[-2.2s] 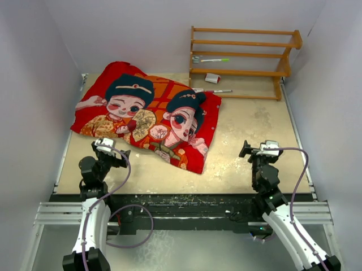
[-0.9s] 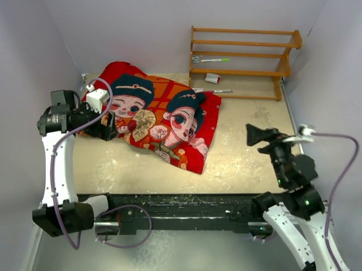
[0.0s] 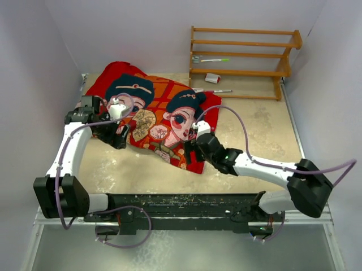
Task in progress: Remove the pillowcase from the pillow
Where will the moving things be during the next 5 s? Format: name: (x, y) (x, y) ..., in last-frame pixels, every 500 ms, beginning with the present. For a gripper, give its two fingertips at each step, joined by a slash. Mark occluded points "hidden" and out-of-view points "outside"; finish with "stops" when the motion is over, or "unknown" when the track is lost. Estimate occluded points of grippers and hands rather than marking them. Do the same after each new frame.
red cartoon-print pillowcase: (149, 116) (149, 115) (146, 112) (142, 117) (139, 124) (137, 128) (137, 128) (135, 122) (132, 117) (130, 117) (129, 118)
robot's left gripper: (112, 137)/(126, 146) (108, 132)/(123, 145) (116, 131)/(128, 146) (122, 131)/(132, 148) (154, 139)/(155, 159) (178, 151)/(180, 167) (182, 155)/(183, 157) (183, 143)/(183, 143) (159, 116)/(159, 116) (157, 120)/(157, 120) (156, 121)/(156, 121)
robot's right gripper: (185, 155)/(203, 148) (185, 160)/(200, 157) (180, 144)/(180, 144) (151, 163)/(162, 159) (201, 140)/(214, 142) (212, 159)/(223, 163) (199, 161)/(210, 164) (204, 161)/(216, 166) (184, 150)/(196, 151) (169, 127)/(180, 131) (170, 127)/(178, 133)

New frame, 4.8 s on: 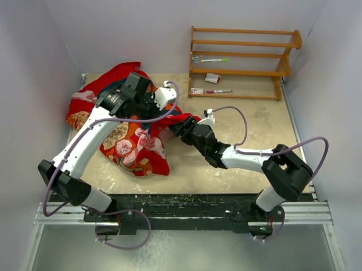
red cartoon-print pillowcase: (130, 117) (128, 118) (148, 125) (144, 126) (139, 126) (138, 128) (137, 128) (137, 129) (137, 128) (139, 126) (136, 123)
robot's left gripper: (156, 121)/(156, 121) (155, 122)/(155, 122) (154, 111)/(164, 126) (177, 110)/(183, 128) (169, 99)/(177, 114) (166, 97)/(171, 106) (163, 102)/(165, 105) (160, 104)/(163, 110) (160, 102)/(160, 102) (161, 97)/(161, 97) (143, 84)/(143, 84)
robot's right gripper: (171, 126)/(179, 131) (173, 133)/(173, 133) (190, 113)/(190, 113) (177, 108)/(177, 108) (172, 107)/(172, 107) (165, 112)/(166, 112) (165, 114)/(165, 114) (164, 116)/(164, 116) (174, 115)/(174, 115) (185, 113)/(185, 113) (200, 132)/(201, 132)

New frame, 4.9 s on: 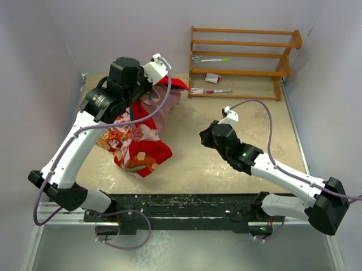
red cartoon-print pillowcase: (136, 121) (136, 129) (135, 129) (134, 129) (134, 130) (137, 129) (139, 126) (135, 126) stops
robot's left gripper: (141, 80)/(141, 80) (160, 108)/(160, 108) (162, 110)/(162, 110) (161, 111)/(161, 111) (161, 111)/(161, 111) (158, 104)/(158, 104) (125, 81)/(125, 81) (129, 85)/(129, 85) (135, 90)/(135, 90) stops
robot's right gripper: (201, 133)/(201, 133) (169, 112)/(184, 111) (165, 113)/(180, 112) (165, 116)/(168, 116) (172, 120)/(173, 120) (180, 121)/(181, 122) (197, 129)/(198, 129) (166, 133)/(182, 136) (157, 147)/(172, 153) (158, 137)/(171, 146) (159, 141)/(161, 143)

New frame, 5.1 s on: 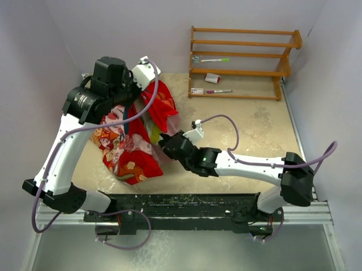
red cartoon-print pillowcase: (134, 128) (134, 126) (135, 123) (137, 126) (139, 129) (139, 131) (138, 131) (131, 125) (150, 118) (165, 117) (159, 129)
white and yellow pillow: (134, 123) (134, 121) (133, 119) (135, 121) (136, 124) (136, 126) (135, 126) (131, 121) (147, 112) (158, 109) (152, 120)
robot's left gripper: (136, 92)/(136, 92) (135, 87)/(135, 87) (126, 66)/(126, 66) (143, 83)/(143, 83) (159, 113)/(159, 113) (154, 110)/(154, 110) (153, 110)/(153, 110) (152, 104)/(152, 104) (125, 57)/(146, 76) (116, 72)/(135, 99) (123, 76)/(138, 104)
robot's right gripper: (160, 142)/(161, 142) (166, 147)/(167, 148) (180, 167)/(180, 167) (174, 160)/(187, 165) (158, 145)/(173, 148) (163, 144)/(176, 149) (150, 135)/(163, 140) (145, 129)/(146, 129) (156, 77)/(158, 77) (149, 96)/(150, 95) (139, 119)/(140, 118)

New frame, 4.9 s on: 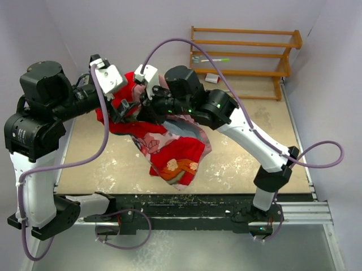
red cartoon-print pillowcase: (160, 129) (157, 128) (156, 133) (160, 135) (164, 137) (167, 133) (161, 129) (157, 132) (152, 136) (153, 134) (150, 129)
white and yellow pillow: (153, 120) (149, 121) (148, 125) (154, 125) (161, 123) (165, 115) (152, 112) (143, 119) (142, 128) (146, 128) (148, 122)
robot's left gripper: (123, 74)/(139, 101) (116, 97)/(123, 112) (110, 80)/(110, 80) (117, 75)/(117, 75) (105, 81)/(105, 81) (97, 79)/(120, 99) (116, 100)/(128, 129) (112, 99)/(123, 129) (121, 109)/(127, 136) (128, 121)/(128, 122) (126, 108)/(126, 109)
robot's right gripper: (137, 117)/(138, 115) (132, 120)/(133, 118) (131, 127)/(132, 125) (145, 128)/(146, 126) (172, 127)/(173, 126) (175, 112)/(176, 110) (144, 105)/(145, 104) (137, 126)/(138, 124) (135, 137)/(135, 135) (149, 134)/(156, 120) (191, 153)/(201, 141)

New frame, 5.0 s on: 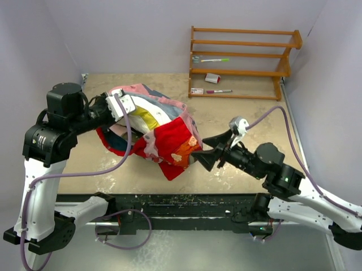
red cartoon-print pillowcase: (150, 129) (151, 128) (155, 128) (151, 130) (147, 130) (147, 130) (147, 130) (147, 131) (147, 132) (152, 129) (159, 126)
white and yellow pillow: (148, 122) (150, 117) (154, 113) (149, 104) (151, 95) (158, 96) (162, 101) (163, 103) (163, 104) (176, 104) (192, 105)
robot's left gripper: (126, 108)/(126, 109) (123, 100)/(123, 101) (125, 91)/(126, 92) (119, 72)/(120, 72) (114, 63)/(115, 64) (123, 69)/(124, 69) (141, 83)/(141, 84) (142, 91)/(142, 92) (140, 94)/(140, 95) (138, 96)/(139, 96) (132, 87)/(142, 105)
robot's right gripper: (191, 152)/(200, 140) (191, 147)/(191, 147) (210, 147)/(211, 147) (197, 154)/(198, 154) (195, 153)/(205, 149) (206, 111)/(227, 96) (150, 113)/(167, 91) (166, 101)/(185, 77) (149, 112)/(163, 88) (157, 106)/(172, 80) (153, 105)/(154, 101)

